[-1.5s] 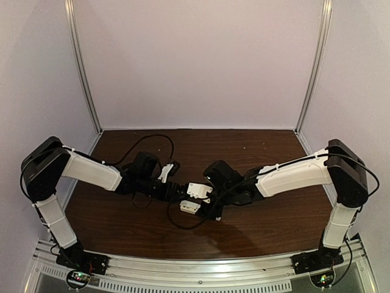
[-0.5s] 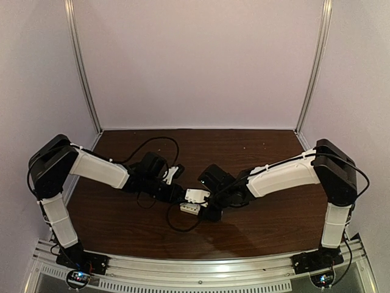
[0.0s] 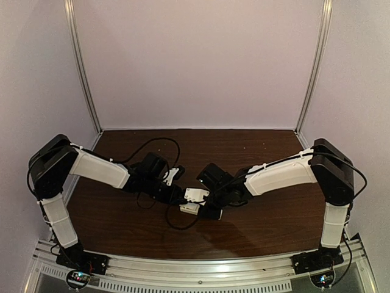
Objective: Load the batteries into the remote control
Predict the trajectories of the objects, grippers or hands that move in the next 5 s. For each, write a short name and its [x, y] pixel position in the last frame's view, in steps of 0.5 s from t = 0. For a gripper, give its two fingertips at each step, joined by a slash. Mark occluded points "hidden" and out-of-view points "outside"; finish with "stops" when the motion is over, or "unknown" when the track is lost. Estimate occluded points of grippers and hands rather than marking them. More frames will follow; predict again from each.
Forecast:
left gripper: [193, 204]/[194, 200] [190, 204]/[192, 200] [188, 204]/[190, 200] [186, 204]/[188, 200] [186, 204]/[188, 200] [185, 206]/[187, 201] [185, 205]/[188, 201] [187, 203]/[189, 199] [188, 201]/[189, 198] [189, 199]/[191, 196] [191, 198]/[192, 195]

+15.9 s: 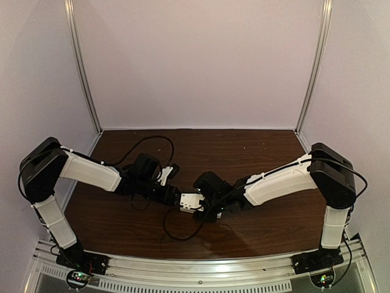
left gripper: [190, 206]/[192, 201] [189, 206]/[191, 202] [188, 206]/[189, 202] [187, 206]/[188, 202] [186, 205]/[187, 202] [185, 205]/[186, 202] [183, 204]/[185, 201] stops

